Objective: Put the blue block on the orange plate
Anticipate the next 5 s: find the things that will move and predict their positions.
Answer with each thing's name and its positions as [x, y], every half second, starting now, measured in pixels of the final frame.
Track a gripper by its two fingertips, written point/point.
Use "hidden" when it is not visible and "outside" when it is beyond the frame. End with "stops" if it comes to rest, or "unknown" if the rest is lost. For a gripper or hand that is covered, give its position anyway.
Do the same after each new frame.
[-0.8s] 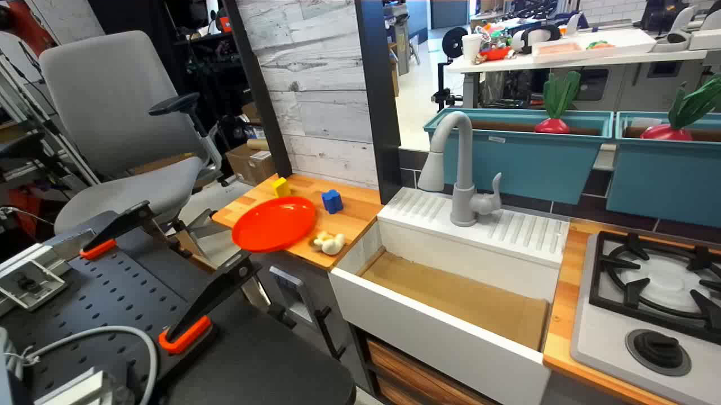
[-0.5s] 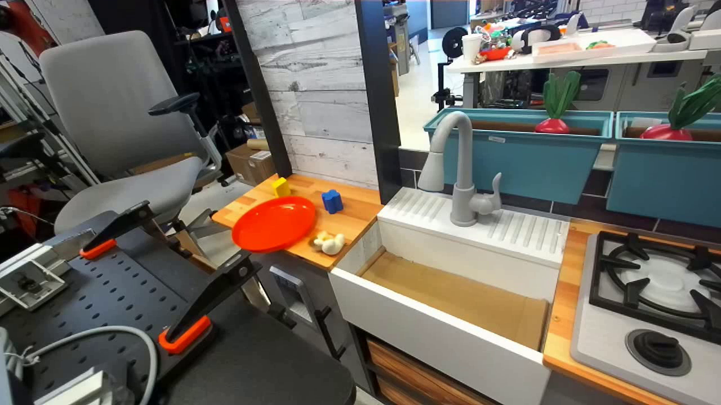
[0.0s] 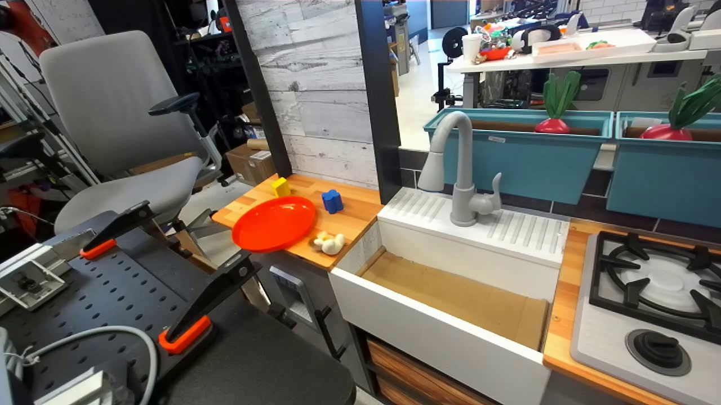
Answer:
blue block: [332, 201] [332, 201] [332, 201] [332, 201] [332, 201] [332, 201] [332, 201] [332, 201] [332, 201] [337, 198] [331, 181]
gripper: outside outside outside outside [270, 62]/[237, 75] [316, 149]/[287, 142] [337, 182]/[311, 170] [350, 195]/[326, 184] [345, 207]/[322, 197] [339, 200]/[328, 196] [335, 183]/[324, 179]

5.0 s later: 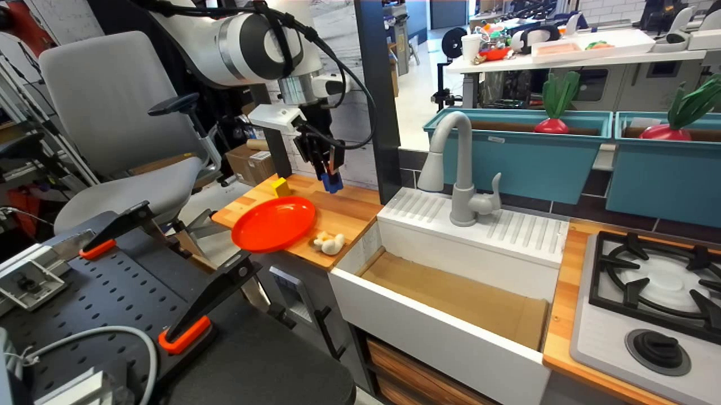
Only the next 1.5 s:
blue block: [331, 181] [293, 192] [284, 203] [278, 215]
gripper: [335, 183]/[324, 179] [297, 189]/[285, 188] [276, 212]/[263, 212] [277, 215]/[264, 216]

